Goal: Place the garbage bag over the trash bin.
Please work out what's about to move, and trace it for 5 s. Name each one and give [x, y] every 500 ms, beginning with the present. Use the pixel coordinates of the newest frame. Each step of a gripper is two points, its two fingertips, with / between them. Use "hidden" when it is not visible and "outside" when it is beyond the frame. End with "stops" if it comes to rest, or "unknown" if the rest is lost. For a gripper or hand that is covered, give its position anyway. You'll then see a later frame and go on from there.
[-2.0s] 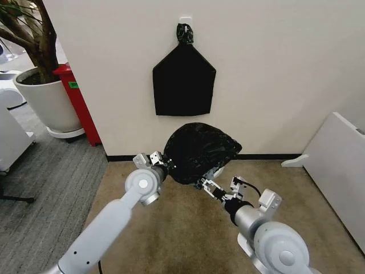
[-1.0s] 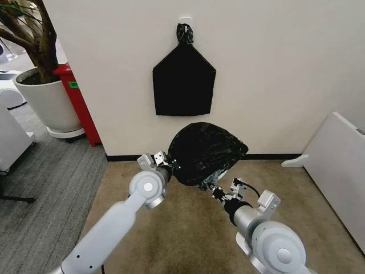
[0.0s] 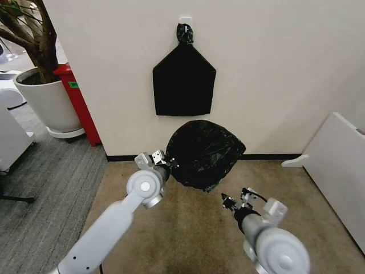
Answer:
black garbage bag: [204, 154] [204, 154] [206, 154] [206, 154] [206, 154] [201, 153] [198, 156] [195, 158] [194, 156] stops
robot's right gripper: [222, 194]/[221, 194] [216, 191]/[207, 184] [223, 195]/[206, 180] [227, 203]/[210, 188] [233, 207]/[216, 193] [237, 201]/[218, 190] [246, 173]/[227, 162] [250, 160]/[234, 149] [260, 165]/[244, 154] [260, 167]/[245, 156] [245, 178]/[232, 166]

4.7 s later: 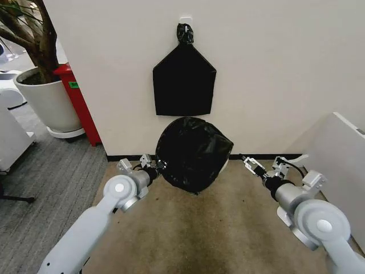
black garbage bag: [193, 154] [197, 154] [201, 154] [202, 156] [201, 158] [199, 161] [196, 164] [192, 167] [194, 165] [197, 163] [199, 161]
white trash bin: [196, 156] [200, 157] [204, 158] [206, 159] [205, 161] [204, 163] hidden hidden hidden hidden [199, 160]
robot's left gripper: [170, 162]/[170, 162] [180, 170]/[180, 170] [182, 169]/[182, 169] [181, 168]/[181, 168] [183, 173]/[183, 173] [181, 174]/[182, 174] [163, 166]/[163, 166] [166, 165]/[166, 165] [169, 161]/[169, 161] [168, 158]/[168, 158] [171, 156]/[172, 156]
robot's right gripper: [256, 167]/[242, 154] [237, 187]/[222, 177] [232, 197]/[217, 186] [243, 206]/[227, 195] [249, 211]/[232, 201] [245, 211]/[227, 202] [257, 171]/[235, 166] [201, 159]/[190, 160] [196, 156]/[196, 156] [194, 159]/[194, 159] [197, 165]/[197, 165]

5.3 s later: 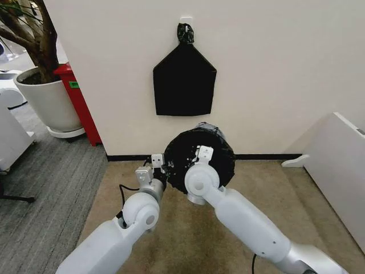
black garbage bag: [199, 161] [200, 163] [196, 165] [196, 165] [196, 166] [196, 166] [197, 165] [197, 166] stops
robot's left gripper: [171, 155]/[171, 155] [171, 157]/[171, 157] [167, 159]/[167, 159] [166, 157]/[166, 157] [166, 159]/[166, 159] [165, 159]/[165, 159] [166, 158]/[166, 158] [166, 159]/[166, 159] stops
robot's right gripper: [194, 159]/[194, 159] [192, 157]/[192, 157] [188, 155]/[188, 155] [194, 161]/[194, 161] [197, 160]/[197, 160] [188, 160]/[188, 160] [193, 159]/[193, 159] [183, 153]/[183, 153] [188, 150]/[188, 150] [185, 151]/[185, 151] [179, 159]/[178, 159]

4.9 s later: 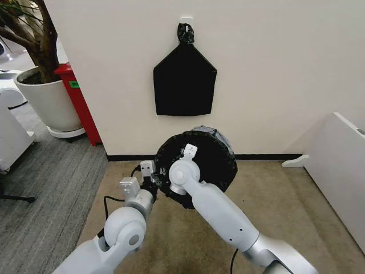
black garbage bag: [196, 168] [198, 170] [195, 166] [194, 165] [192, 166] [192, 167] [179, 161] [178, 164] [181, 168] [185, 167] [185, 167]
white trash bin: [197, 165] [200, 167] [196, 163] [196, 162] [193, 163] [193, 164] hidden hidden [183, 172] [189, 175] [190, 175]
robot's left gripper: [167, 161]/[167, 161] [166, 161]/[167, 161] [163, 158]/[164, 158] [163, 158]/[163, 158] [161, 159]/[161, 159] [161, 160]/[161, 160] [151, 160]/[151, 160] [154, 171]/[154, 171] [157, 177]/[157, 177] [161, 177]/[161, 177] [161, 177]/[161, 177]
robot's right gripper: [177, 158]/[177, 158] [180, 158]/[180, 158] [189, 165]/[188, 165] [185, 160]/[185, 160] [194, 156]/[194, 156] [185, 156]/[185, 156] [172, 152]/[172, 152] [221, 141]/[220, 141] [245, 172]/[236, 166] [234, 209]/[222, 197] [212, 219]/[199, 207]

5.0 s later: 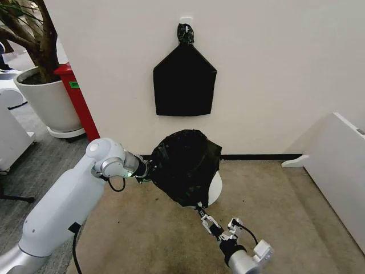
black garbage bag: [185, 167] [184, 165] [183, 163] [181, 169] [186, 179] [188, 180] stops
white trash bin: [190, 175] [188, 171] [186, 167] [182, 168] [189, 175] [191, 177] stops
robot's left gripper: [161, 177]/[161, 177] [163, 176]/[163, 176] [161, 176]/[161, 176] [157, 167]/[157, 167] [162, 164]/[162, 164] [163, 163]/[163, 163] [164, 163]/[164, 163] [164, 163]/[164, 163] [166, 163]/[166, 163] [166, 164]/[166, 164] [164, 167]/[164, 167]
robot's right gripper: [212, 219]/[199, 207] [220, 218]/[207, 206] [225, 211]/[212, 199] [265, 166]/[252, 152] [242, 155]/[227, 151] [241, 162]/[227, 156] [246, 162]/[231, 155] [236, 155]/[220, 148] [240, 159]/[225, 152] [240, 161]/[226, 153] [240, 149]/[226, 139]

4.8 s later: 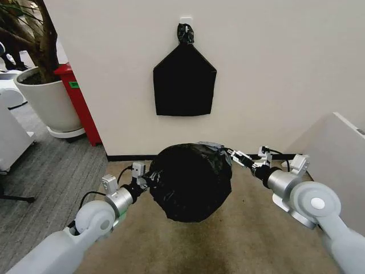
black garbage bag: [190, 181] [189, 176] [188, 171] [188, 167] [190, 165] [190, 164] [190, 163] [190, 162] [189, 161] [184, 162] [180, 170]
robot's left gripper: [165, 166]/[166, 166] [156, 169]/[156, 169] [157, 166]/[157, 166] [161, 162]/[162, 162] [163, 158]/[163, 158] [162, 154]/[162, 154] [165, 154]/[165, 154] [164, 151]/[164, 151] [163, 153]/[163, 153] [160, 155]/[161, 155] [153, 163]/[153, 163]
robot's right gripper: [239, 157]/[226, 148] [231, 129]/[214, 123] [193, 162]/[180, 164] [187, 172]/[187, 172] [185, 181]/[185, 181] [183, 170]/[183, 170] [183, 159]/[183, 159] [193, 157]/[193, 157] [200, 158]/[200, 158] [180, 155]/[179, 155] [185, 138]/[184, 138]

